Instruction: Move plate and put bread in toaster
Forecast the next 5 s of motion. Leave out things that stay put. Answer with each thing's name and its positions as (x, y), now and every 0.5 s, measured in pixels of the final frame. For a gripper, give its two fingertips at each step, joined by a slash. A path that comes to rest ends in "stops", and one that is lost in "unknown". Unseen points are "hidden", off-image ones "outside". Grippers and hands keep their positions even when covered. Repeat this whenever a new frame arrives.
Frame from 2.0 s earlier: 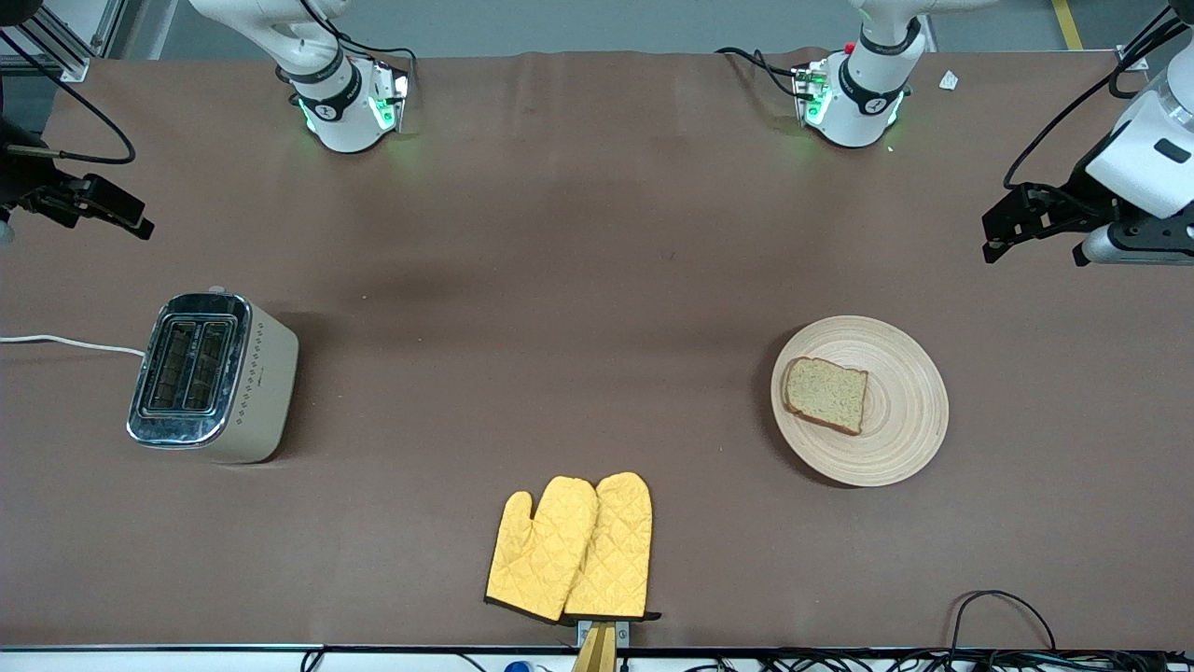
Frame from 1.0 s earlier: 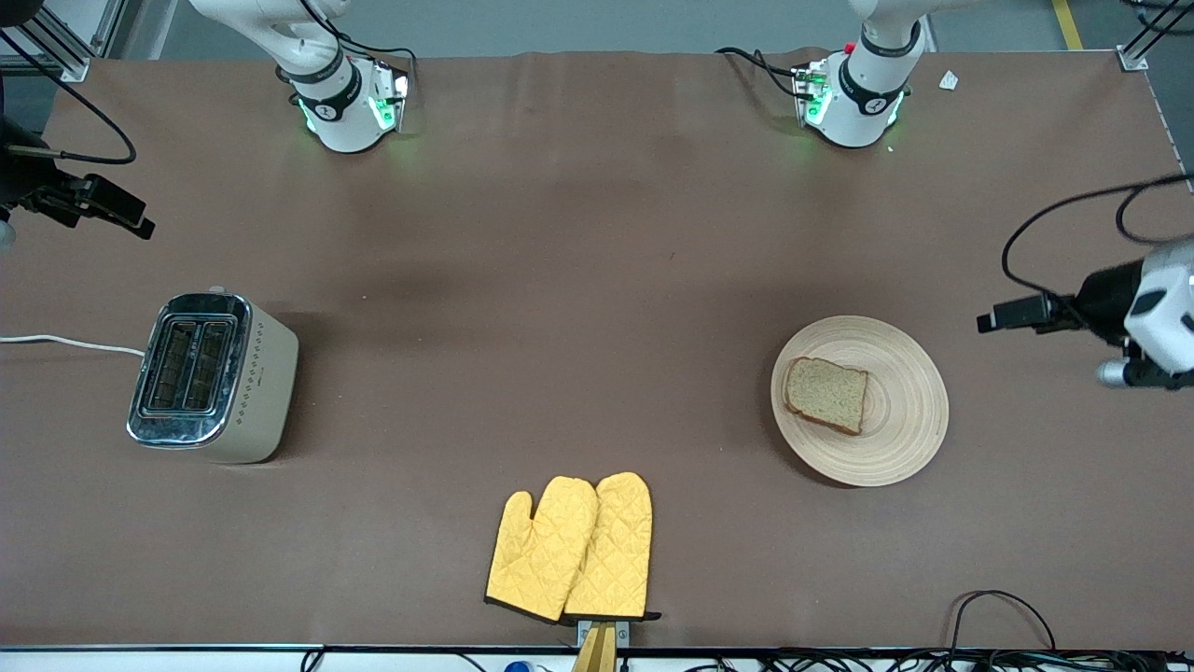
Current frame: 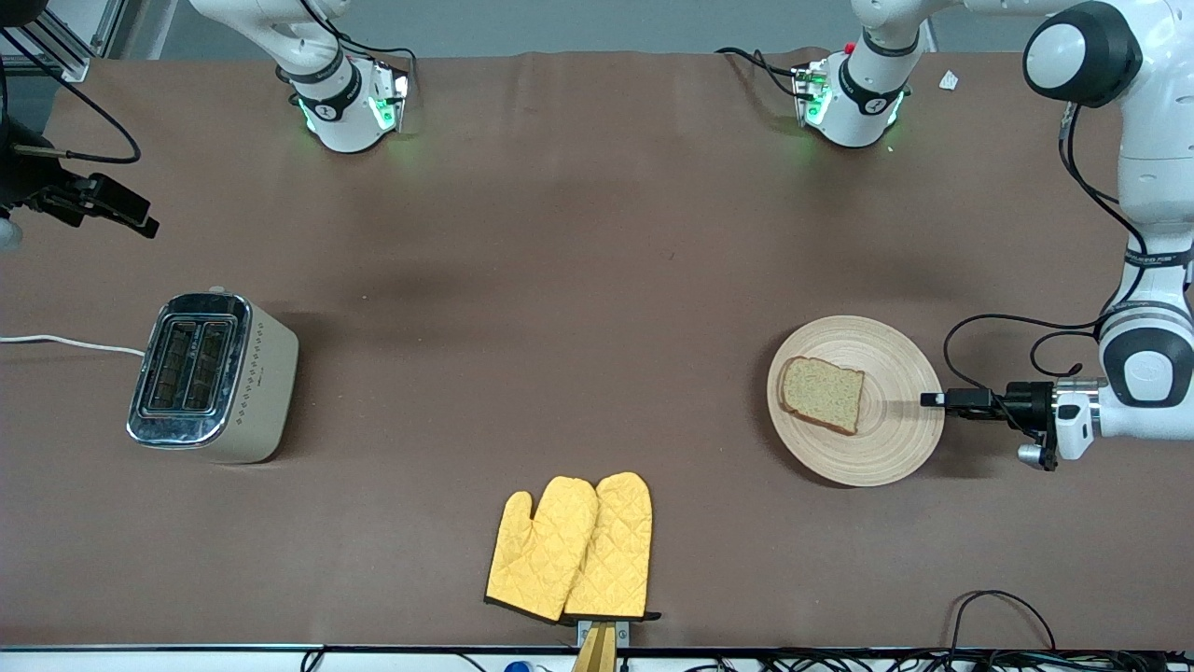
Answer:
round wooden plate: (854, 399) (804, 406) (754, 412) (605, 411) (483, 364) stops
slice of bread: (823, 394) (772, 399) (721, 405) (575, 407) (455, 362) stops
robot's left gripper: (921, 401)/(934, 409) (914, 407)/(917, 410) (866, 416)/(867, 417) (680, 422)/(682, 423) (537, 363)/(540, 365) (533, 375)/(549, 379) (620, 395)/(649, 401) (811, 418)/(852, 436) (981, 381)/(1059, 409) (1045, 320)/(1134, 336) (1010, 290)/(1094, 299)
robot's right gripper: (86, 222)/(154, 232) (86, 222)/(154, 232) (86, 222)/(154, 232) (87, 223)/(156, 233) (154, 255)/(218, 261) (259, 318)/(312, 329) (362, 334)/(407, 348) (393, 346)/(417, 353) (404, 344)/(426, 350) stops

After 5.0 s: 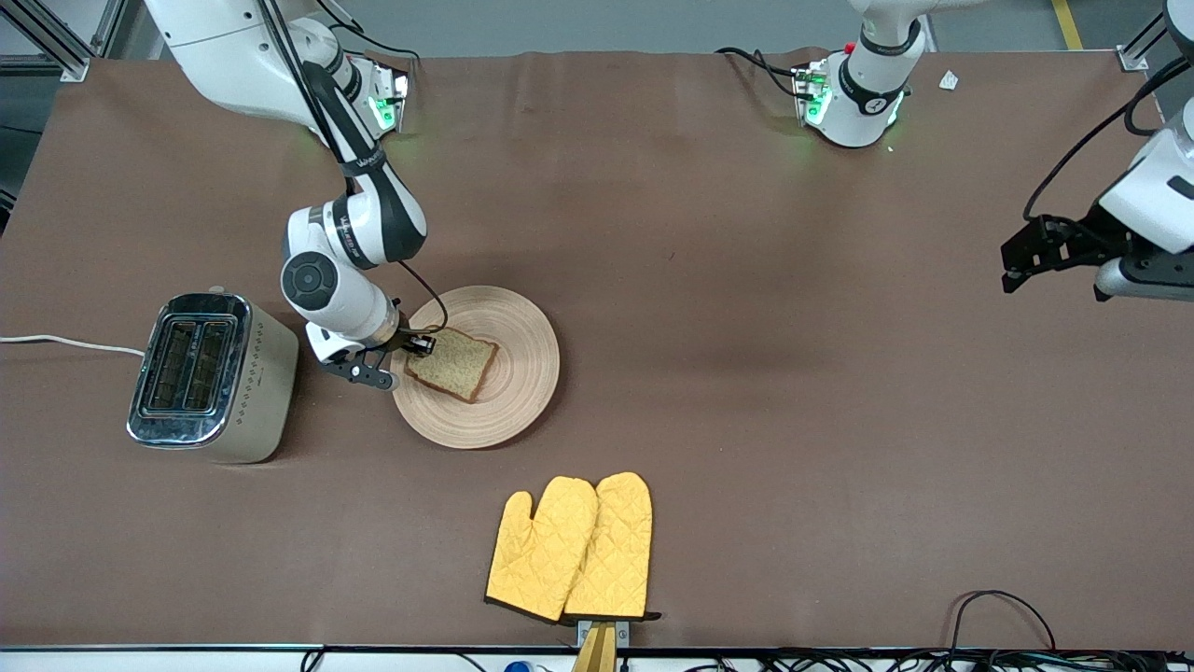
slice of bread: (450, 362) (449, 362) (420, 347) hidden hidden (132, 350) (165, 350) (192, 343) hidden hidden hidden
robot's right gripper: (408, 347)/(422, 351) (415, 349)/(418, 350) (372, 332)/(375, 333) (200, 331)/(204, 331) (126, 346)/(131, 346) (114, 353)/(118, 353) (149, 346)/(153, 346) (186, 339)/(190, 339) (164, 345)/(199, 347) (160, 330)/(235, 346) (12, 221)/(84, 247)

